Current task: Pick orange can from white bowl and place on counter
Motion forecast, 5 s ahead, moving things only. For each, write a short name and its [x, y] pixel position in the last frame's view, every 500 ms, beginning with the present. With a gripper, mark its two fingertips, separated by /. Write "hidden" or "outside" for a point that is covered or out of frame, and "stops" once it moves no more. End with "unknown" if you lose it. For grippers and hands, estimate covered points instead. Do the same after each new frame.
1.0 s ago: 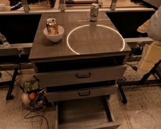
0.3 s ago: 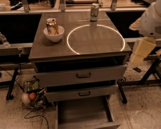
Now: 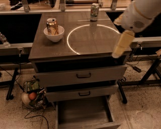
orange can: [52, 27] [52, 27] [52, 27] [52, 27] [52, 27] [52, 27] [52, 27] [52, 27] [53, 27] [57, 22] [68, 12]
robot gripper with yellow fingers: [115, 56]/[114, 23] [100, 45]/[100, 14] [99, 43]/[100, 13] [86, 40]/[89, 13] [70, 36]/[75, 13] [59, 34]/[65, 13] [52, 33]/[59, 14] [47, 31]/[53, 16] [45, 27]/[47, 20] [50, 20]/[52, 13] [61, 8]/[63, 4]

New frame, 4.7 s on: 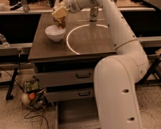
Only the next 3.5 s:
orange can: [59, 18] [72, 9] [79, 12] [83, 20] [83, 27] stops
robot gripper with yellow fingers: [53, 15]/[55, 8] [65, 5]/[67, 2] [73, 8]/[75, 4] [76, 17]/[78, 11] [76, 24]/[78, 18] [77, 26]/[81, 18] [78, 28]/[84, 17] [78, 29]/[86, 16]

